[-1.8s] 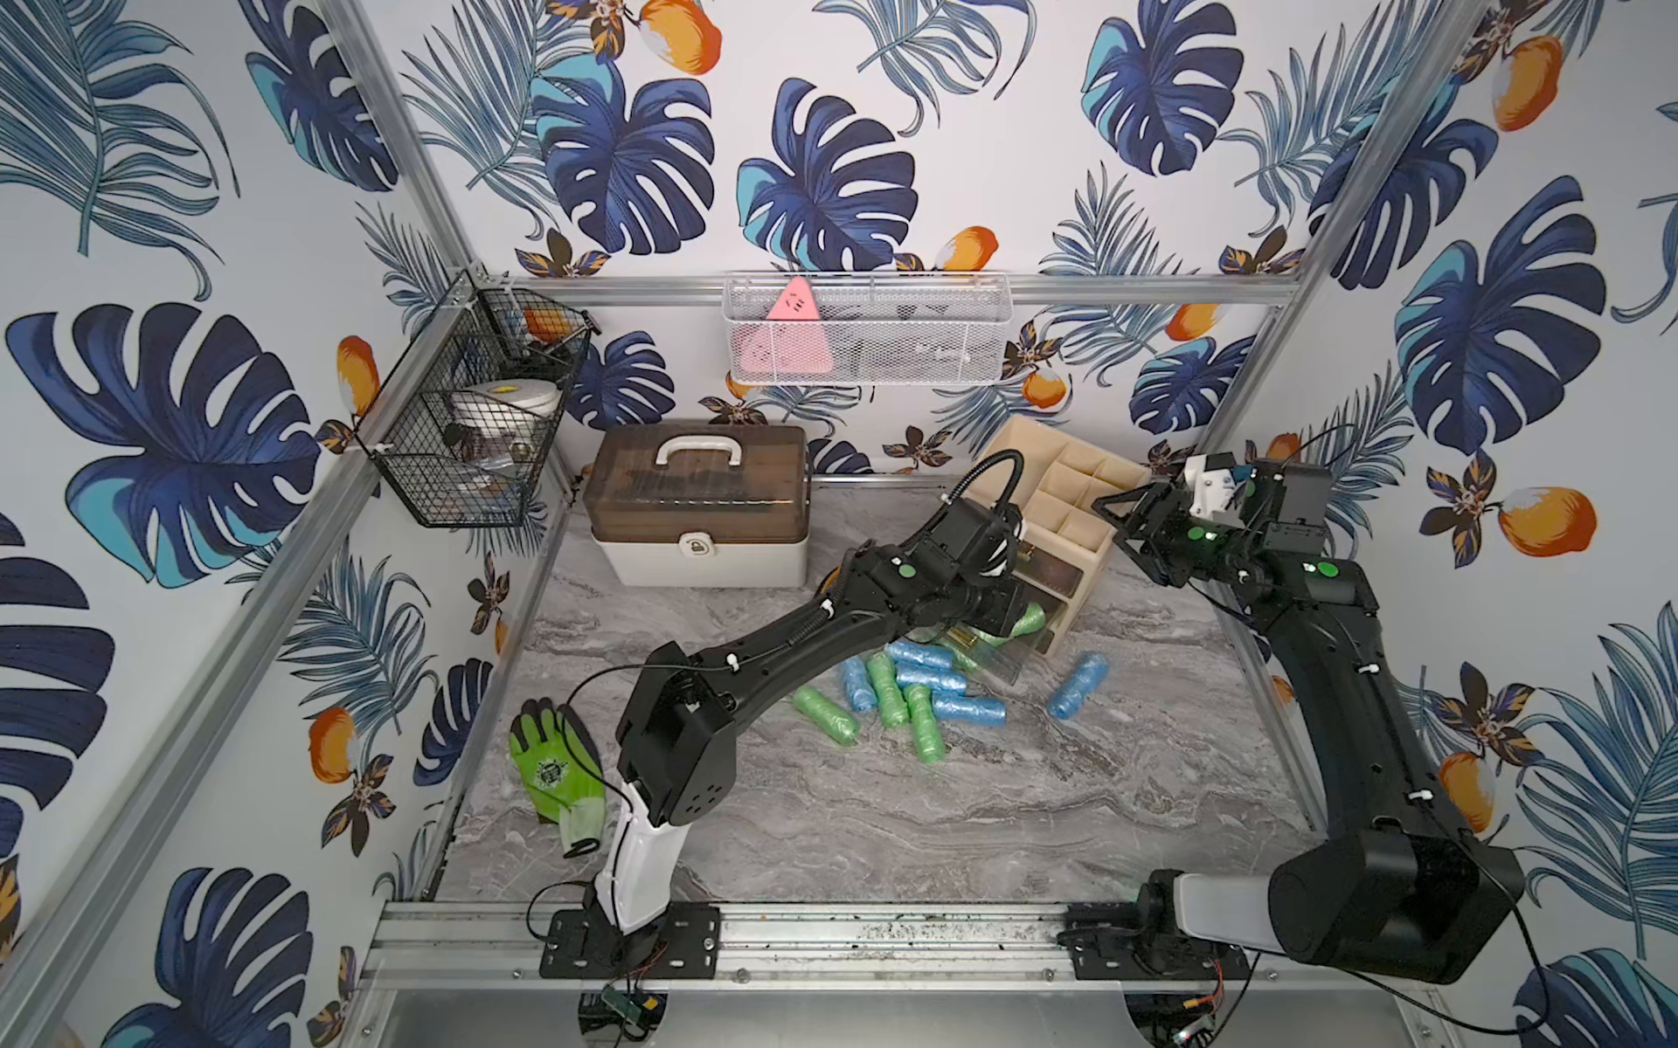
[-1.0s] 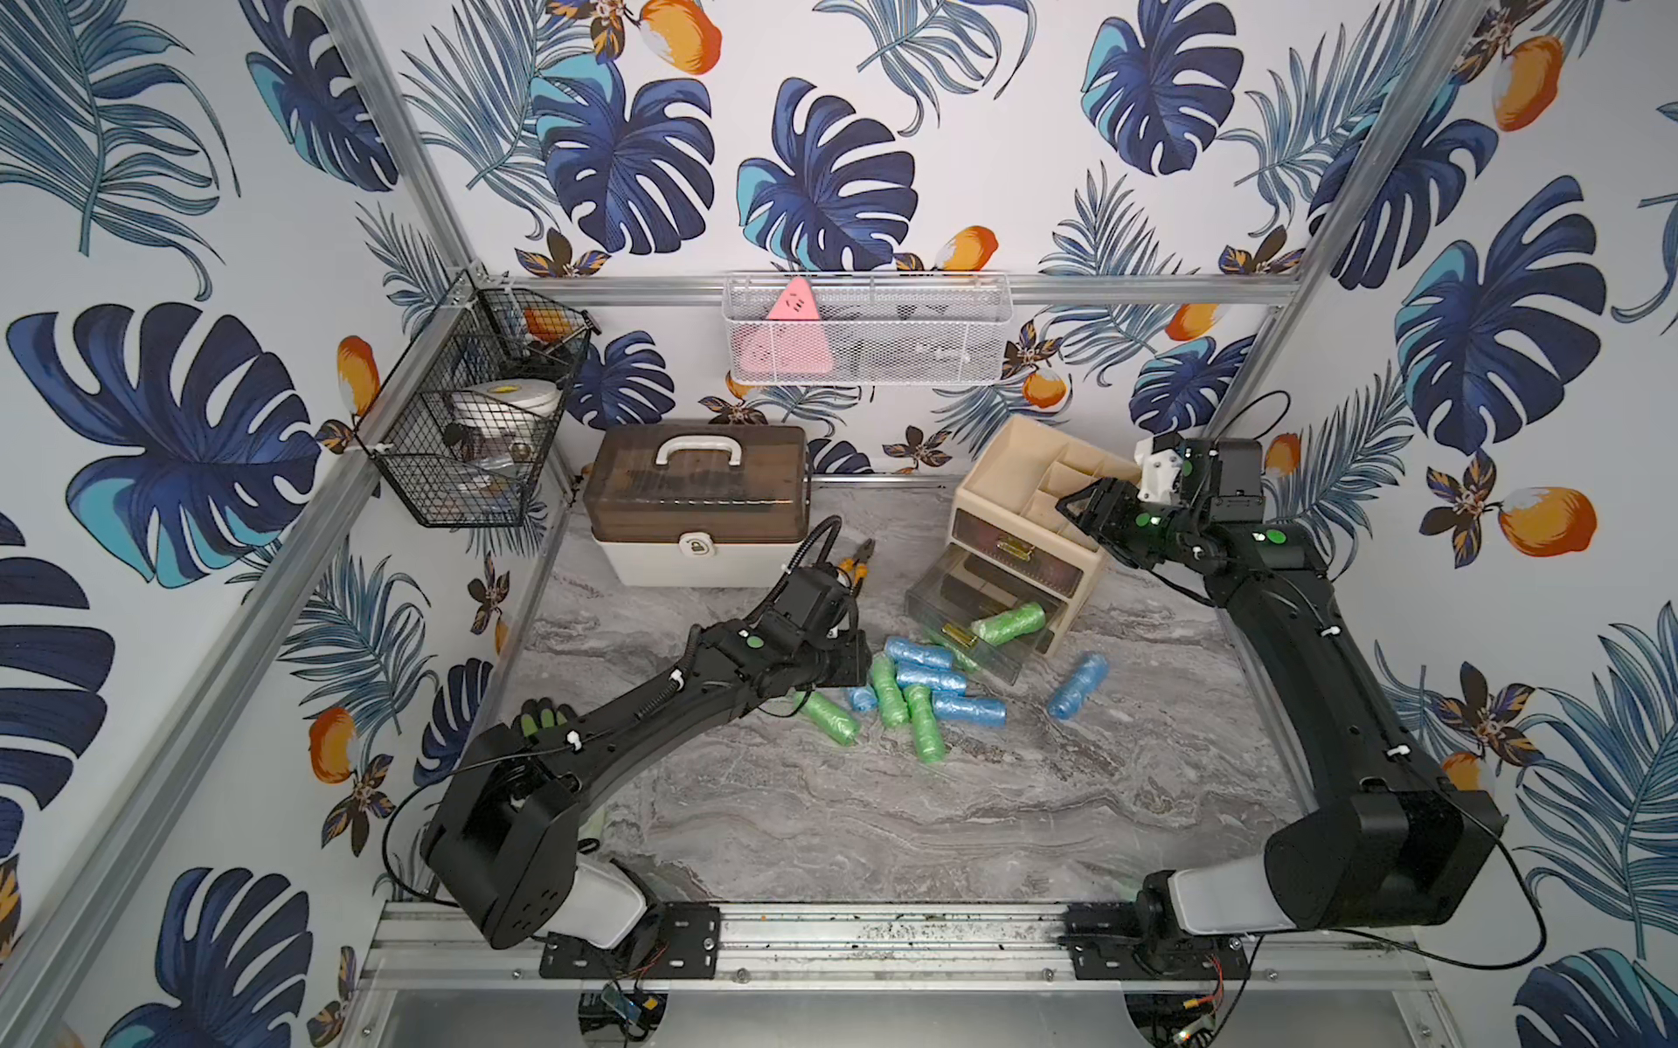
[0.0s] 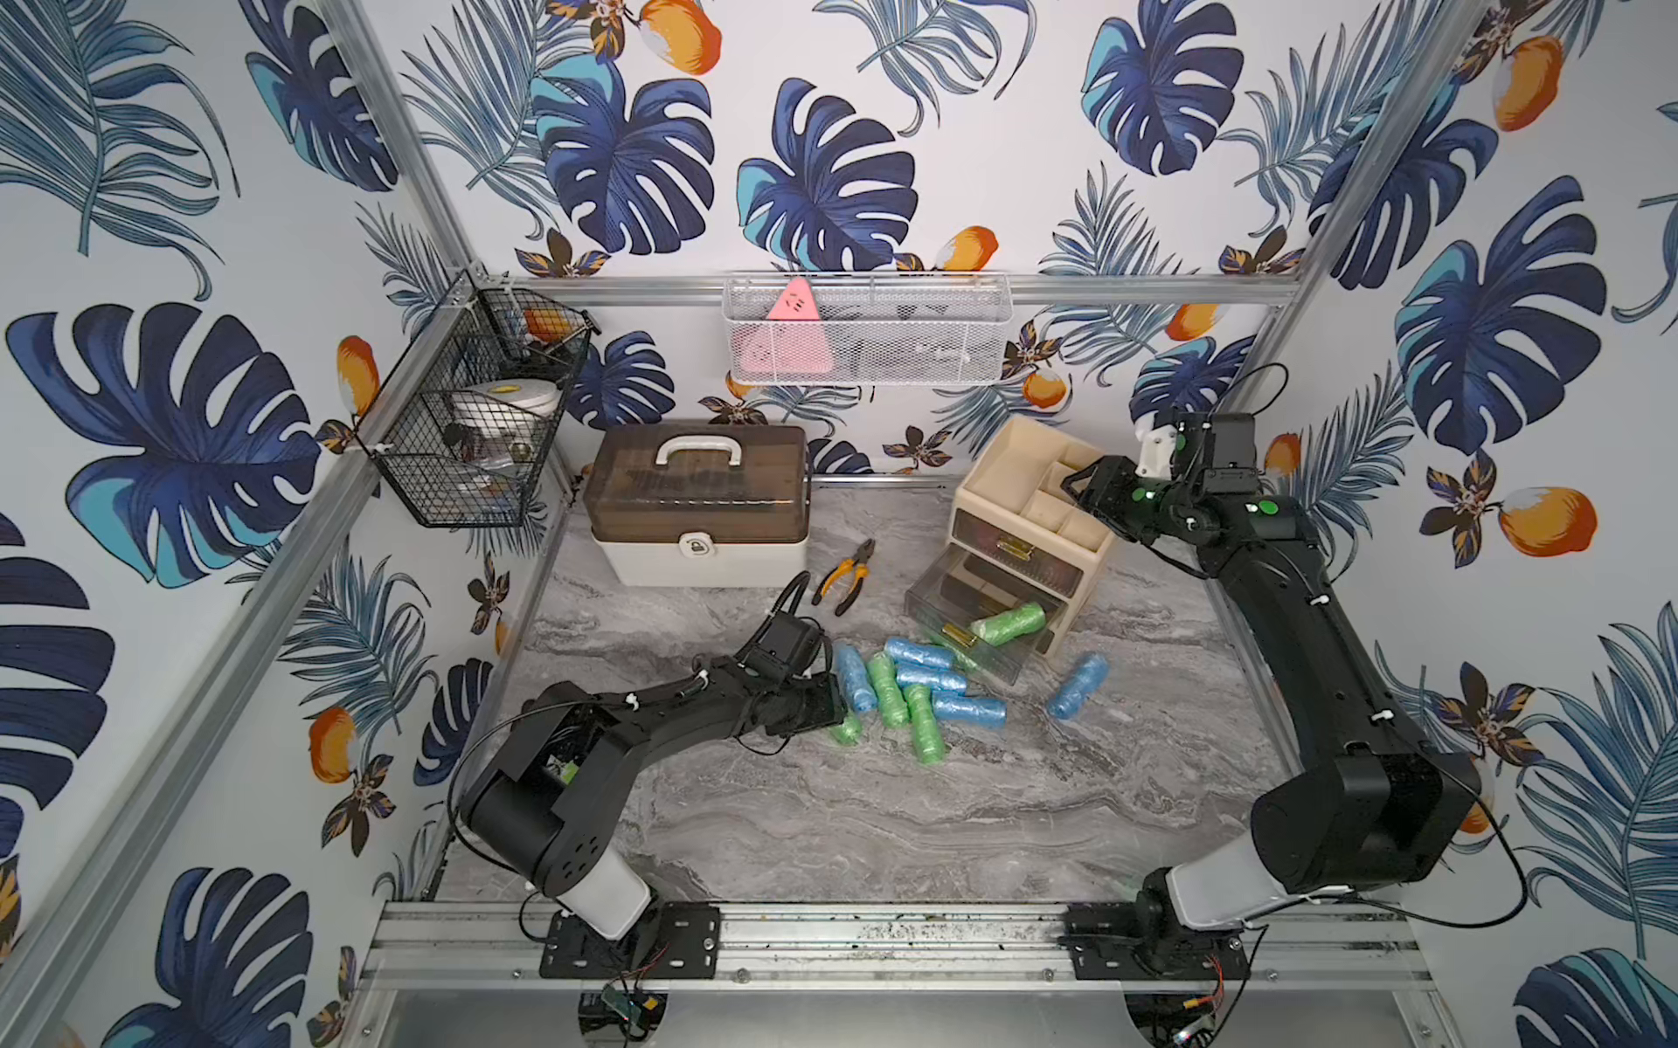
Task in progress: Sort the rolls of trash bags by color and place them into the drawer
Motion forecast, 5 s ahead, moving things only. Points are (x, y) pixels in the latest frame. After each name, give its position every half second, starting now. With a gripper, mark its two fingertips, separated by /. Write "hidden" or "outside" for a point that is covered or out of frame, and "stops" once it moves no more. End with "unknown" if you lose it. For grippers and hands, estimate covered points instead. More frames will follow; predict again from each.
green trash bag roll: (831, 713) (847, 671) (862, 629) (932, 587) (956, 565) (960, 572) (961, 589) stops
robot's left gripper: (815, 717)/(845, 710) (822, 707)/(826, 706) (846, 643)/(851, 643) (943, 589)/(948, 592) (948, 572)/(953, 575) (947, 572)/(956, 580) (937, 565)/(961, 586) (903, 590)/(932, 604) (872, 684)/(903, 685) (908, 731)/(939, 733) (924, 733)/(942, 734)

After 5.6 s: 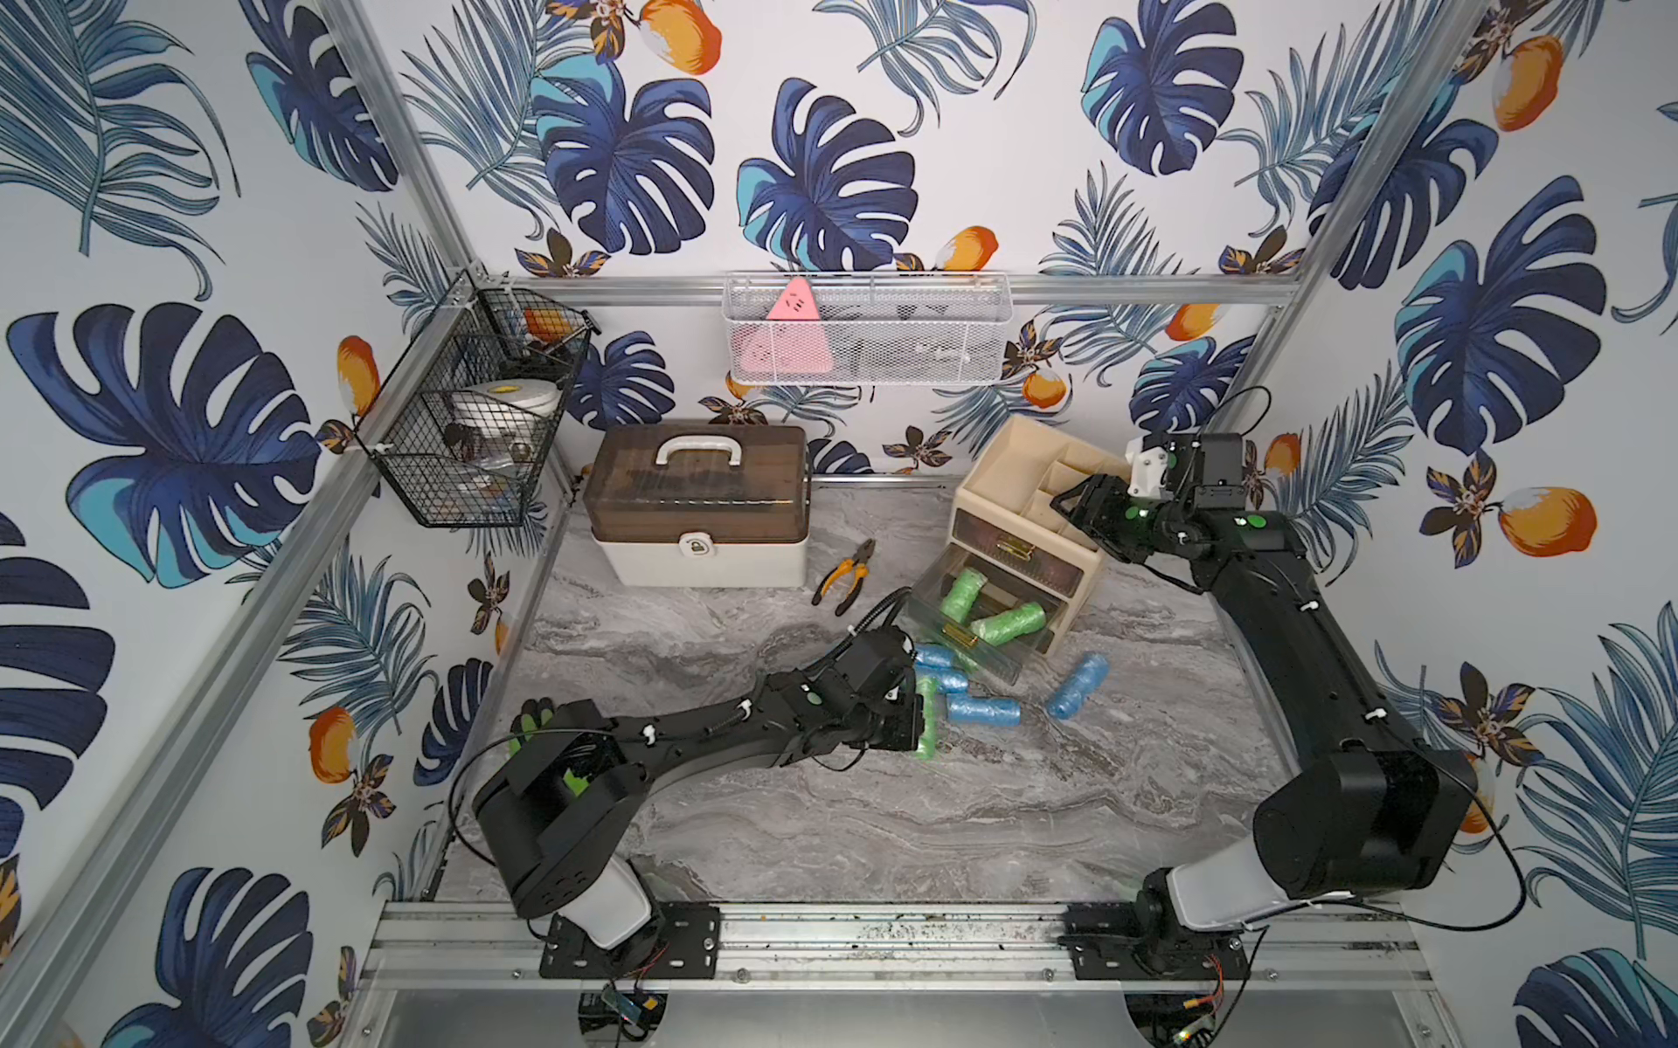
green trash bag roll: (928, 715) (931, 681) (954, 582) (957, 566) (955, 572) stops
robot's left gripper: (919, 728)/(921, 728) (924, 691)/(927, 692) (946, 600)/(949, 602) (950, 578)/(952, 579) (940, 572)/(953, 581) (932, 563)/(956, 580) (890, 601)/(921, 614) (861, 684)/(890, 686) (878, 693)/(909, 695) (873, 713)/(904, 717) (883, 707)/(891, 708)

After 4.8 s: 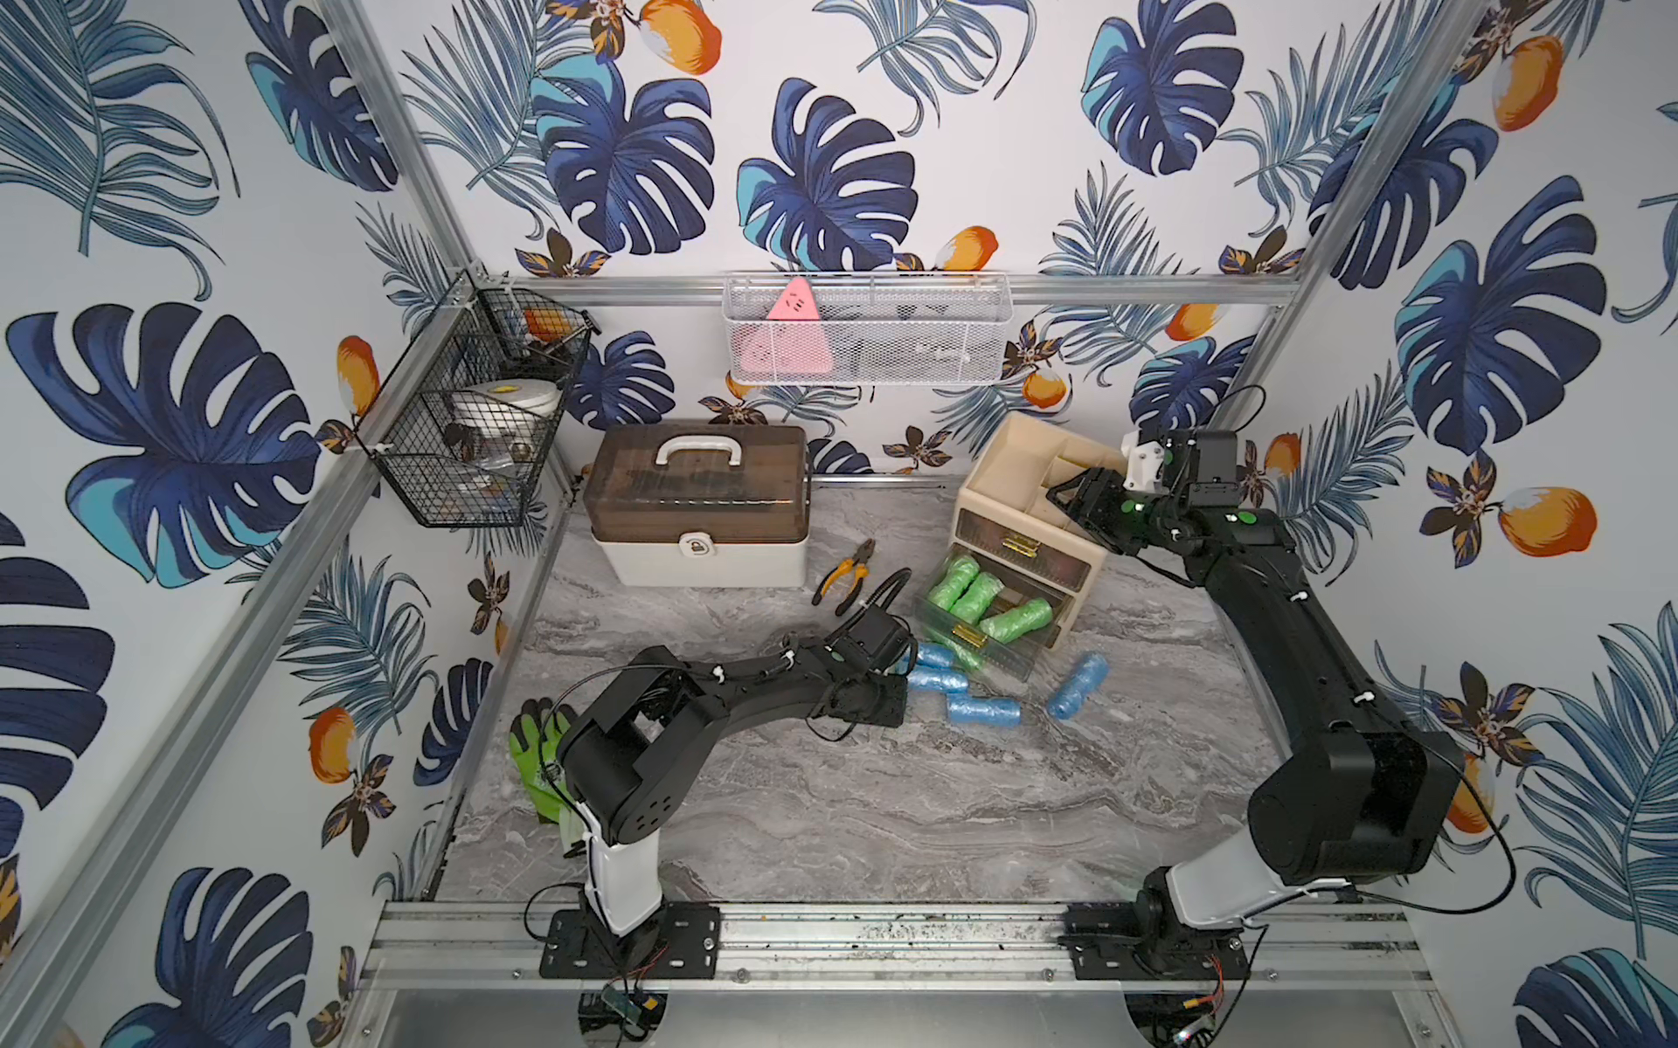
green trash bag roll: hidden hidden (907, 648) (966, 616) (998, 589) (996, 592) (996, 605) stops
robot's left gripper: (878, 708)/(900, 710) (876, 697)/(885, 698) (895, 685)/(903, 689) (950, 648)/(958, 652) (992, 616)/(1000, 621) (977, 612)/(998, 625) (964, 592)/(993, 609) (888, 578)/(916, 583) (866, 593)/(890, 587) (889, 604)/(911, 592) (906, 625)/(926, 611)

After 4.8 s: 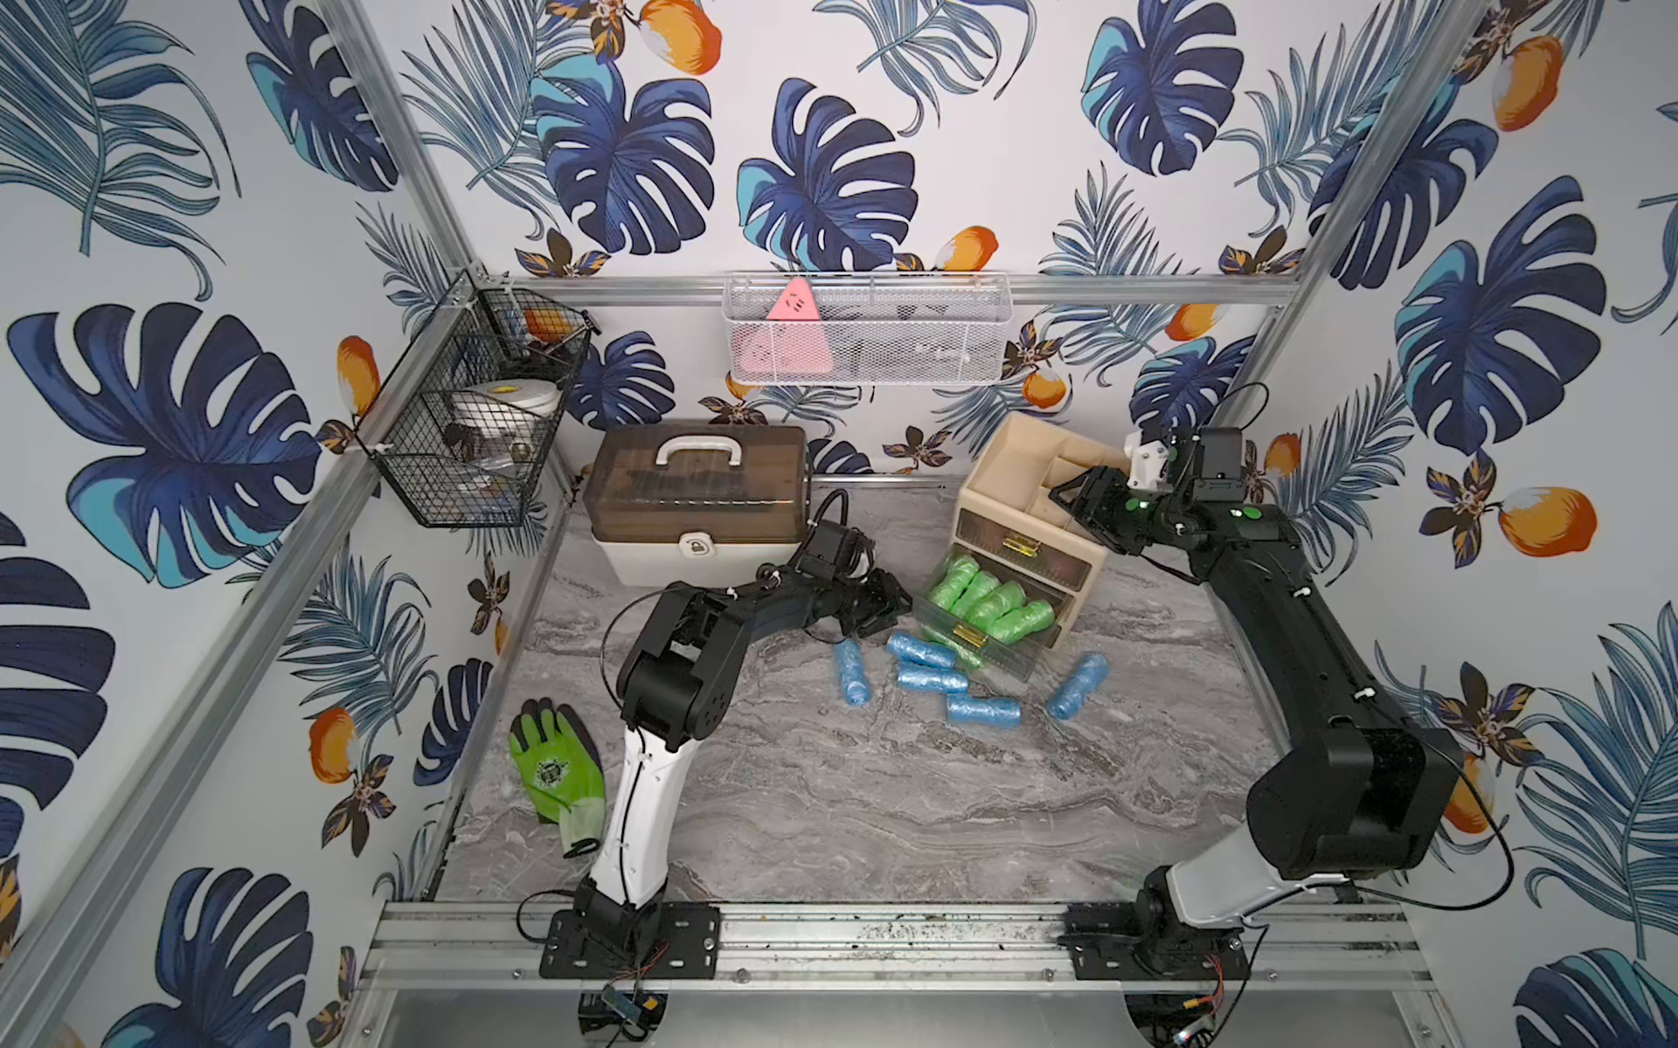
green trash bag roll: (954, 647) (954, 637) (954, 634) (929, 634) (897, 655) (863, 692) (839, 665) hidden (886, 694) stops
robot's left gripper: (898, 620)/(918, 606) (921, 629)/(939, 617) (933, 635)/(936, 634) (907, 624)/(909, 623) (871, 648)/(872, 647) (829, 684)/(860, 676) (850, 642)/(886, 649) (889, 651)/(921, 669) (852, 719)/(883, 732) (855, 714)/(890, 726) (874, 679)/(903, 695)

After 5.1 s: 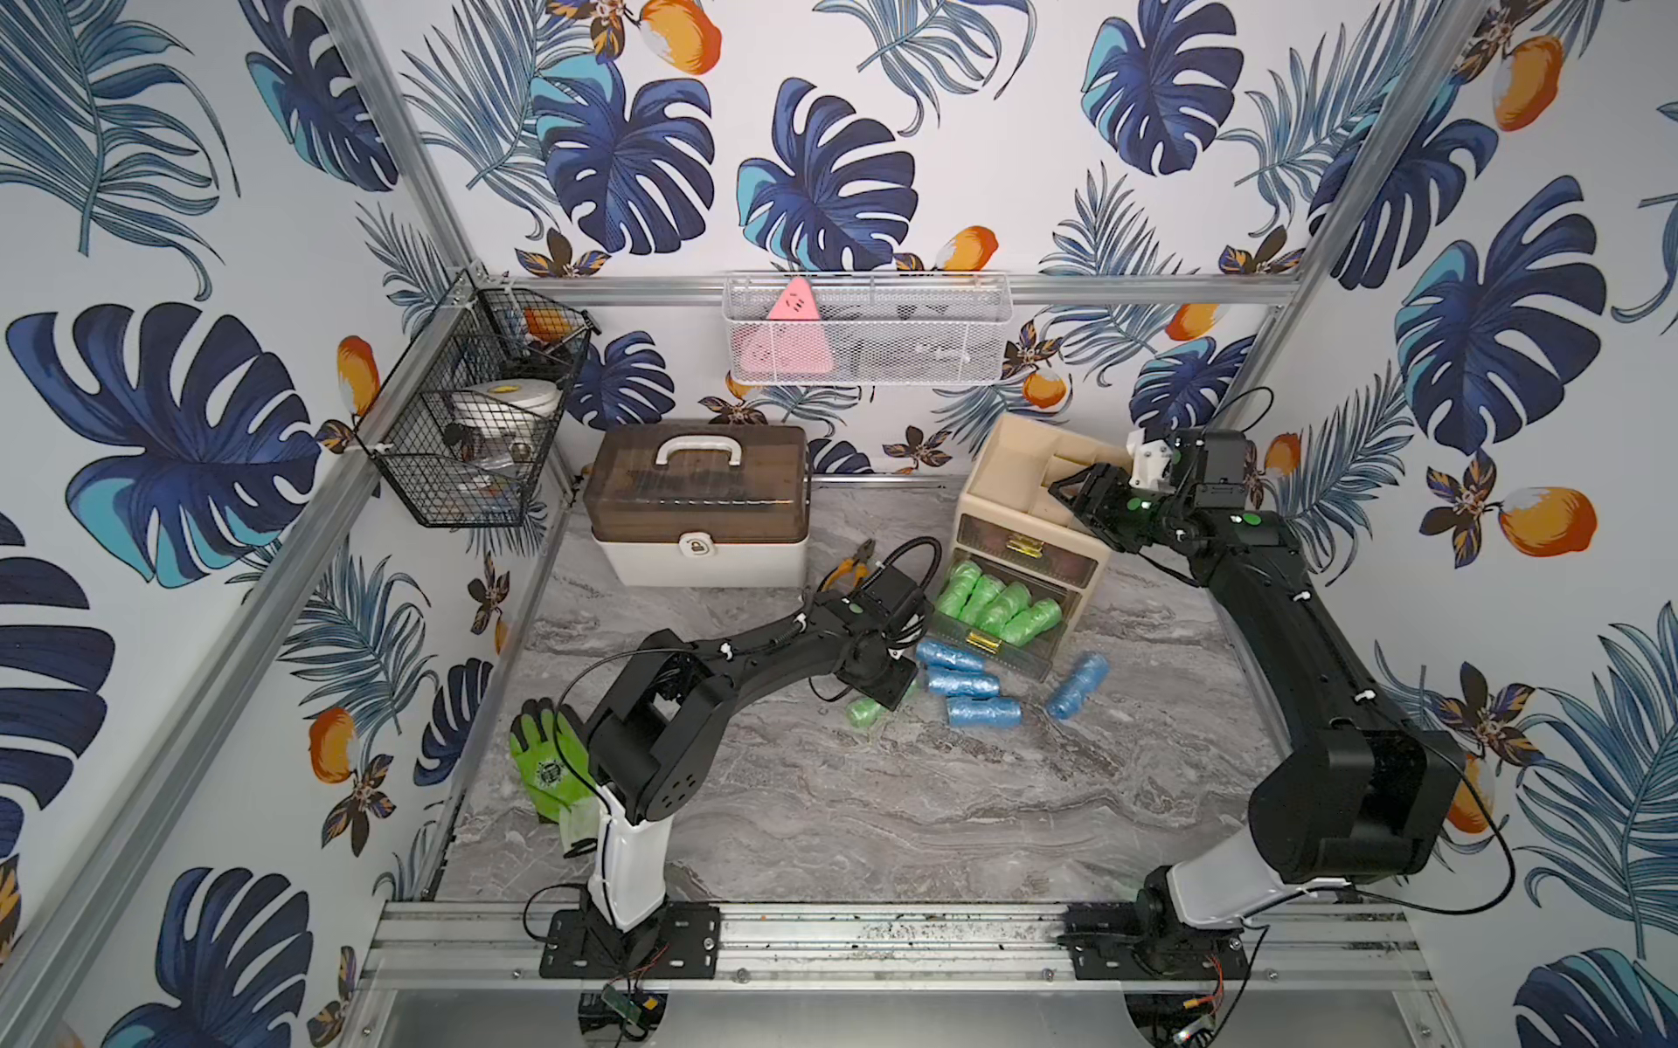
green trash bag roll: (876, 700) (878, 702) (920, 663) (983, 627) (1046, 592) (1044, 616) stops
robot's left gripper: (875, 681)/(903, 697) (882, 695)/(891, 701) (921, 658)/(932, 662) (1016, 601)/(1027, 605) (1043, 593)/(1055, 600) (1030, 606)/(1061, 624) (1024, 600)/(1039, 608) (997, 605)/(1010, 611) (995, 611)/(1008, 618) (1031, 606)/(1047, 613) (1041, 614)/(1056, 621)

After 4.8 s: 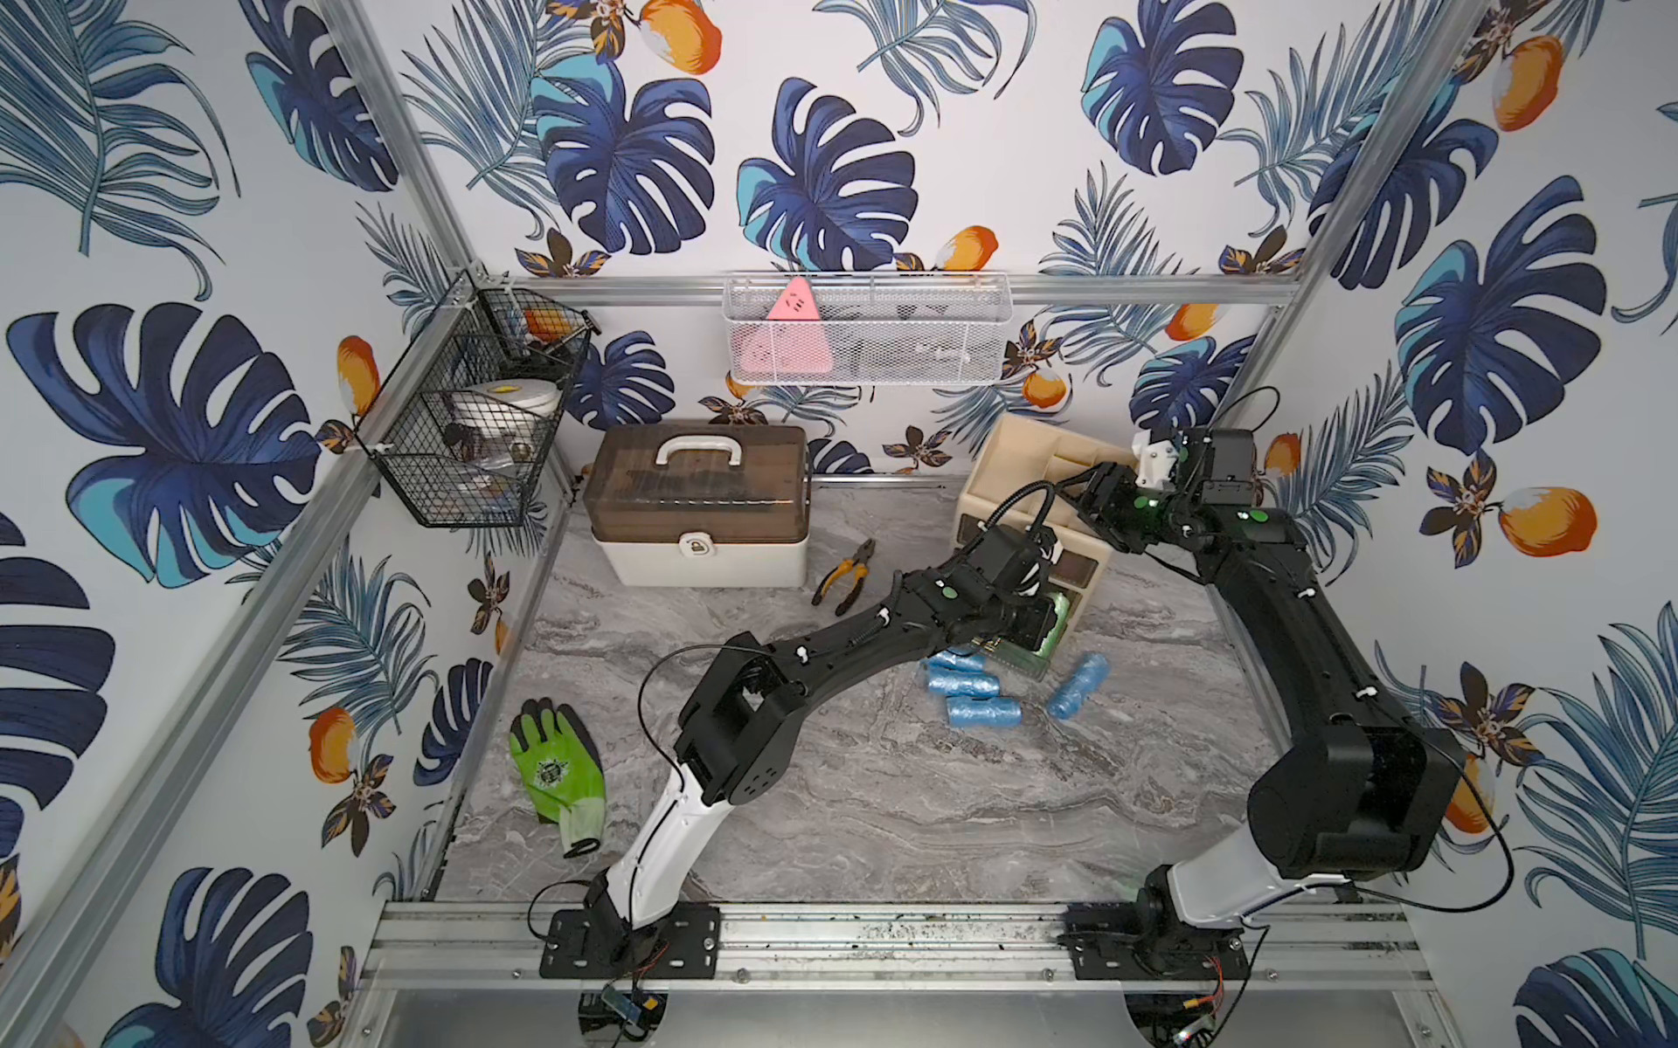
beige drawer cabinet: (1044, 527) (1044, 527) (1044, 527) (1044, 527) (1044, 527) (1041, 524) (1030, 527) (1023, 532) (1007, 542) stops
robot's left gripper: (1041, 615)/(1056, 622) (1035, 608)/(1055, 616) (1004, 596)/(1019, 602) (955, 647)/(968, 651) (953, 653)/(965, 656) (964, 646)/(975, 650) (979, 631)/(991, 634) (972, 603)/(988, 605) (940, 591)/(960, 592) (914, 615)/(941, 614) (924, 657)/(946, 646)
robot's right gripper: (1058, 487)/(1080, 512) (1059, 484)/(1081, 509) (1068, 453)/(1083, 472) (1088, 435)/(1110, 454) (1080, 435)/(1102, 451) (1079, 442)/(1090, 450) (1072, 451)/(1079, 455) (1067, 457)/(1071, 459) (1055, 471)/(1060, 477) (1040, 459)/(1060, 479) (1045, 459)/(1071, 484)

